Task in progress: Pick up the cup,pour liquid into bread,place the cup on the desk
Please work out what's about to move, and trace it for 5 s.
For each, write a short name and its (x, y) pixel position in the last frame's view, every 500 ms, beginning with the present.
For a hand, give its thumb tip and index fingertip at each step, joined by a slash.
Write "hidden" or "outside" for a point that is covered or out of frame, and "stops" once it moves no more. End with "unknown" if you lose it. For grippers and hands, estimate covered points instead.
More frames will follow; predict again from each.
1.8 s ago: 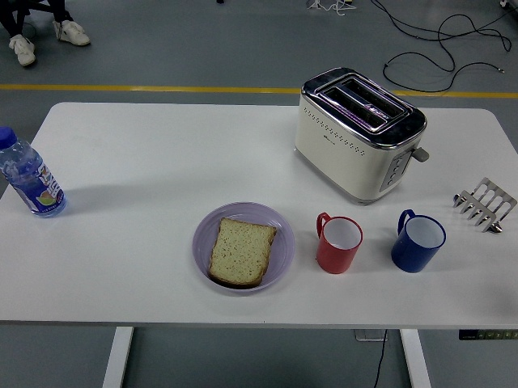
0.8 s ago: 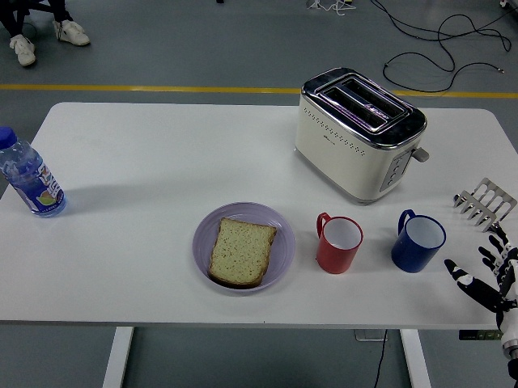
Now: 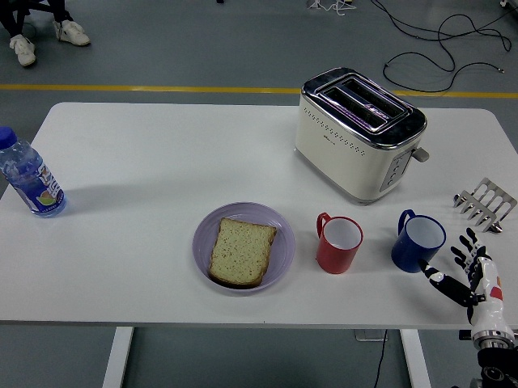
blue mug: (418, 242) (418, 242) (418, 242) (418, 242) (420, 242) (423, 241) (429, 236) (438, 212) (441, 190) stops
black and white robot hand: (421, 261)/(469, 230) (408, 251)/(453, 217) (396, 243)/(442, 215) (391, 241)/(434, 215) (394, 238)/(432, 216) (400, 236)/(432, 217) (408, 230)/(439, 213) (416, 206)/(450, 188) (417, 184)/(454, 165) (415, 183)/(453, 162) (412, 186)/(451, 164)

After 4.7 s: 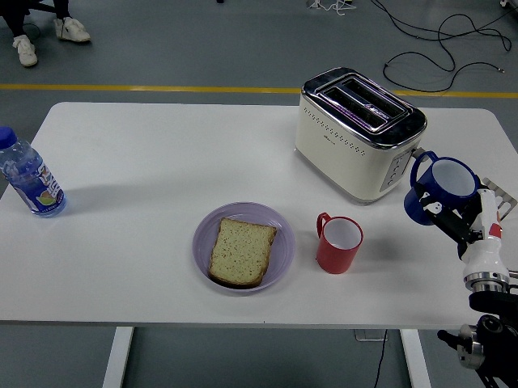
blue mug: (441, 190) (435, 190) (420, 183) (398, 175) (379, 171) (370, 169) (363, 167) (356, 164) (320, 174) (274, 200) (256, 188)
black and white robot hand: (416, 185)/(455, 164) (409, 186)/(448, 163) (393, 183)/(432, 157) (371, 177)/(409, 147) (351, 174)/(388, 141) (341, 173)/(379, 140) (335, 172)/(372, 138) (328, 172)/(363, 135) (299, 194)/(317, 148) (273, 225)/(257, 177) (261, 210)/(232, 167)

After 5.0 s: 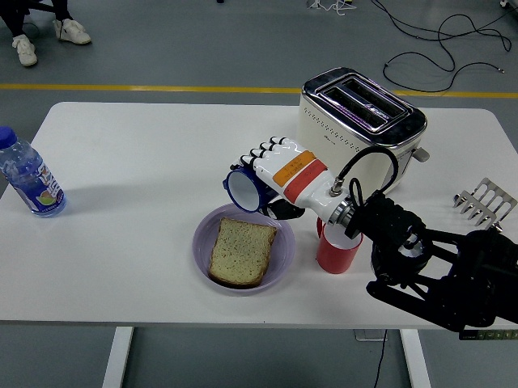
blue mug: (256, 188) (258, 190) (248, 185) (253, 180) (282, 168) (330, 160) (371, 160) (400, 162) (423, 162) (444, 167) (454, 189)
black and white robot hand: (261, 210)/(232, 167) (265, 209)/(234, 173) (257, 205)/(223, 169) (256, 200)/(234, 157) (267, 186)/(282, 136) (307, 166)/(339, 130) (350, 159)/(383, 131) (379, 158)/(414, 133) (402, 157)/(438, 134) (422, 162)/(459, 141) (430, 188)/(469, 164)

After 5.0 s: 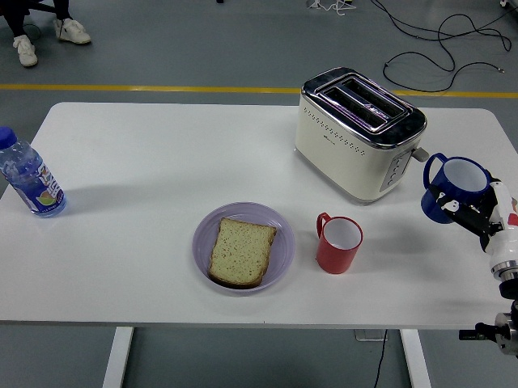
blue mug: (454, 189) (456, 203) (454, 224) (449, 237) (443, 240) (438, 242) stops
black and white robot hand: (430, 188)/(469, 164) (431, 202)/(471, 180) (429, 222)/(468, 202) (425, 235)/(462, 215) (419, 239)/(455, 217) (414, 240)/(449, 218) (414, 242)/(449, 219) (414, 242)/(452, 210) (419, 243)/(459, 201) (423, 230)/(470, 184) (431, 202)/(490, 151)

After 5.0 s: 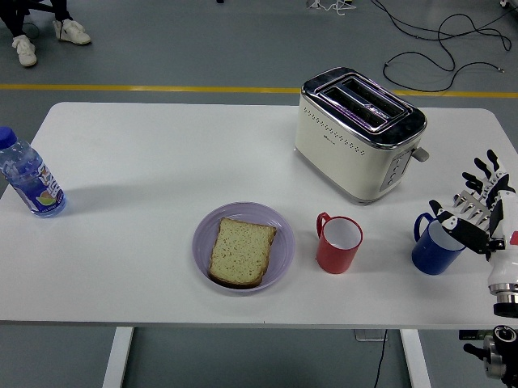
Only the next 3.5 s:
black and white robot hand: (431, 202)/(490, 151) (429, 176)/(473, 133) (435, 167)/(447, 141) (450, 167)/(455, 141) (480, 182)/(478, 137) (507, 191)/(506, 147) (516, 201)/(516, 159) (516, 208)/(516, 164)

